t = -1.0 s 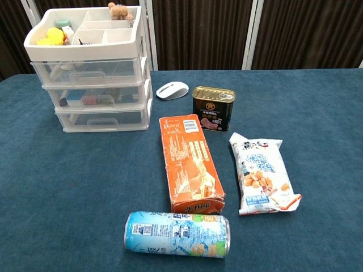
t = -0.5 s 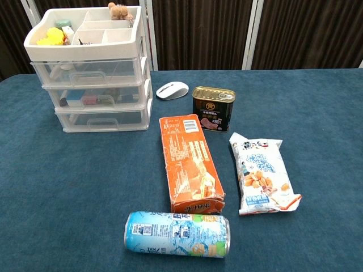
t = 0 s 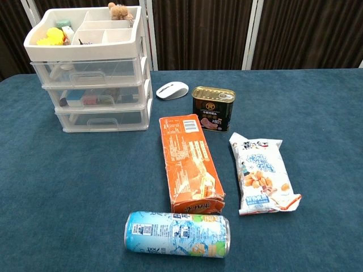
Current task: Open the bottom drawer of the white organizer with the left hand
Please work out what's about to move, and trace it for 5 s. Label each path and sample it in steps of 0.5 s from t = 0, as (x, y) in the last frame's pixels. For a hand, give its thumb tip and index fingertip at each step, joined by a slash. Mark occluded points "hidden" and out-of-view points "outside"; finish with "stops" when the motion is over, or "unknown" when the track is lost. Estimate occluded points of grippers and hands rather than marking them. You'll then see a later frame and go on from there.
clear plastic drawer: (105, 110) (105, 110) (105, 110) (105, 110) (105, 110) (105, 114) (103, 121) (103, 121) (103, 121) (103, 128) (101, 139)
left robot hand: outside (55, 123)/(46, 138) (86, 123)/(82, 135) (101, 125)/(99, 134) (113, 125)/(113, 130) (117, 132)/(113, 136) (110, 146)/(99, 151) (95, 124)/(79, 137) (87, 117)/(75, 128) (87, 135)/(79, 144) (83, 142)/(70, 155)

